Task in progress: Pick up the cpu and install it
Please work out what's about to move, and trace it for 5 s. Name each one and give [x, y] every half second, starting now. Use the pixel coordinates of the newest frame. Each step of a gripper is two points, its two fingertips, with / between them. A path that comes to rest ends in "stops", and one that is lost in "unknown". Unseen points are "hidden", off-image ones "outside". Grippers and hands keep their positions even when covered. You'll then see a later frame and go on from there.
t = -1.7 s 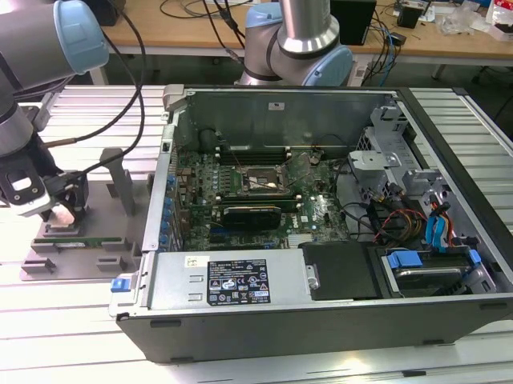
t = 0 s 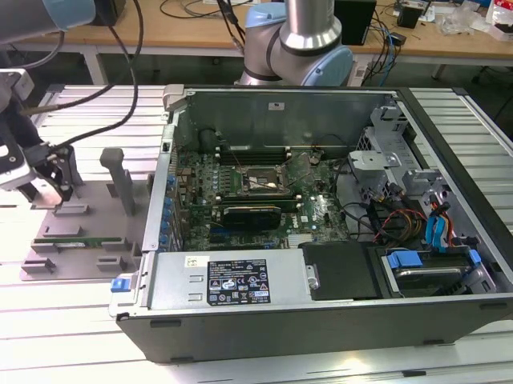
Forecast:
silver square CPU: [47, 200] [44, 196] [41, 192] [38, 188] [34, 183] [31, 178] [28, 173] [24, 168] [21, 163] [16, 156] [10, 145]
gripper: [70, 199]/[42, 200] [67, 194]/[38, 196] [65, 191]/[36, 192] [63, 187]/[33, 189] [61, 184]/[30, 185] [58, 180]/[28, 181] [55, 174]/[23, 176] [52, 169]/[20, 170] [49, 164]/[16, 166] [45, 158]/[11, 159] [40, 150]/[5, 151]

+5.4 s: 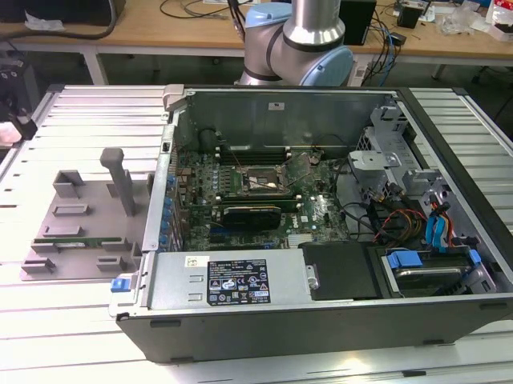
silver square CPU: [3, 135] [1, 125] [0, 120] [0, 119] [11, 119] [26, 118] [42, 118] [59, 118] [76, 118] [95, 118] [106, 118]
gripper: [34, 141]/outside [30, 134]/outside [24, 125]/outside [27, 125]/outside [42, 125]/[5, 126] [59, 125]/[22, 126] [74, 124]/[38, 126] [89, 124]/[53, 126] [104, 124]/[68, 125] [120, 124]/[85, 125] [132, 124]/[97, 125]

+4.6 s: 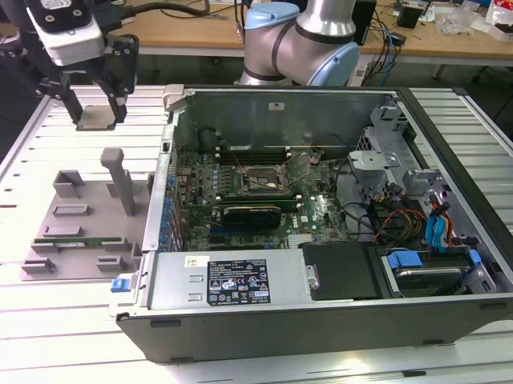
silver square CPU: [96, 118] [108, 118] [121, 118] [133, 118] [144, 117] [156, 117] [171, 117] [188, 117] [205, 117] [222, 117] [235, 117]
gripper: [123, 124]/[87, 125] [134, 124]/[99, 125] [143, 123]/[108, 125] [159, 123]/[124, 124] [172, 123]/[138, 124] [180, 123]/[146, 124] [191, 123]/[157, 124] [206, 123]/[171, 124] [225, 122]/[191, 124] [240, 122]/[207, 123] [253, 122]/[220, 124]

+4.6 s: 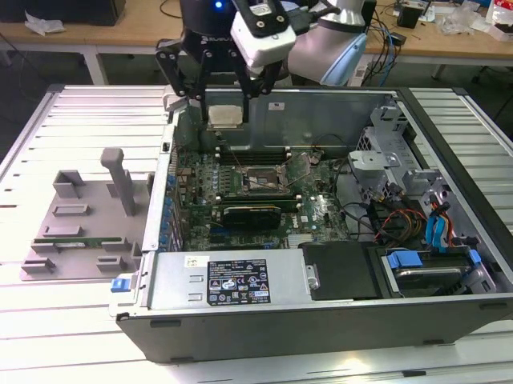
silver square CPU: [225, 117] [238, 117] [250, 117] [262, 118] [262, 123] [262, 129] [262, 134] [261, 140] [261, 143] [260, 147] [260, 150]
gripper: [243, 122]/[209, 123] [257, 122]/[223, 124] [272, 123]/[239, 124] [278, 123]/[245, 124] [278, 126]/[246, 127] [277, 134]/[246, 135] [277, 140]/[245, 142] [276, 144]/[245, 145] [276, 147]/[245, 148] [275, 151]/[245, 152] [275, 154]/[245, 156]

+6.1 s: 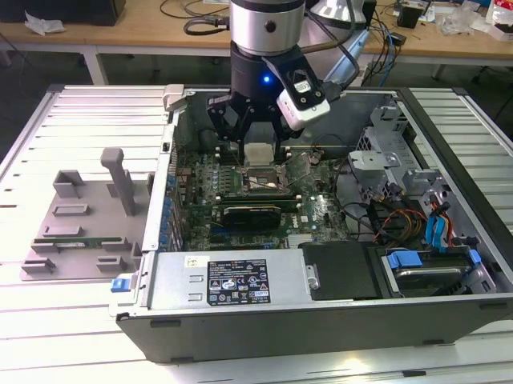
silver square CPU: [258, 154] [258, 155] [258, 156] [257, 157] [257, 158] [257, 160] [260, 158] [263, 154] [267, 150] [266, 146] [266, 146]
gripper: [273, 158]/[244, 159] [272, 159]/[244, 160] [272, 160]/[244, 162] [271, 161]/[244, 162] [271, 161]/[244, 162] [271, 164]/[244, 165] [271, 162]/[244, 163] [279, 158]/[252, 159] [280, 153]/[254, 154] [279, 149]/[253, 150] [279, 149]/[253, 150]

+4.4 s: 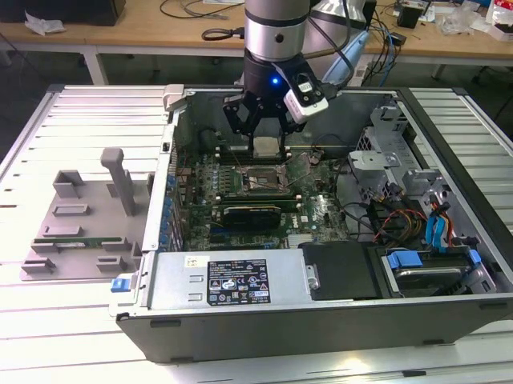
gripper: [279, 149]/[253, 150] [279, 149]/[253, 150] [279, 149]/[253, 150] [279, 149]/[253, 150] [279, 150]/[254, 150] [280, 153]/[255, 149] [280, 155]/[256, 148] [279, 157]/[257, 148] [279, 159]/[259, 148] stops

